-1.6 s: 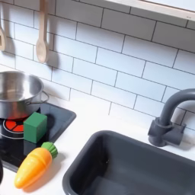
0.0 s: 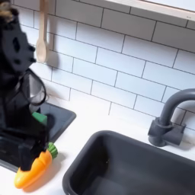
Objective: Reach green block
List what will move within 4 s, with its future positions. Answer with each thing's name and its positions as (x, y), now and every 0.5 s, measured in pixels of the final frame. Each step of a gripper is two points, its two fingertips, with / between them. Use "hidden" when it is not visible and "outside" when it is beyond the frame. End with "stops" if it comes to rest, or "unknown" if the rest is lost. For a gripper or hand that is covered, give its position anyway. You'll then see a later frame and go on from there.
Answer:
gripper: outside/(27, 160) (10, 120)/(40, 129) (19, 110)/(46, 118) (24, 106)/(49, 114) (22, 111)/(47, 119) (18, 115)/(42, 122) (21, 121)/(44, 129) (27, 126)/(49, 134) (28, 129)/(50, 136)

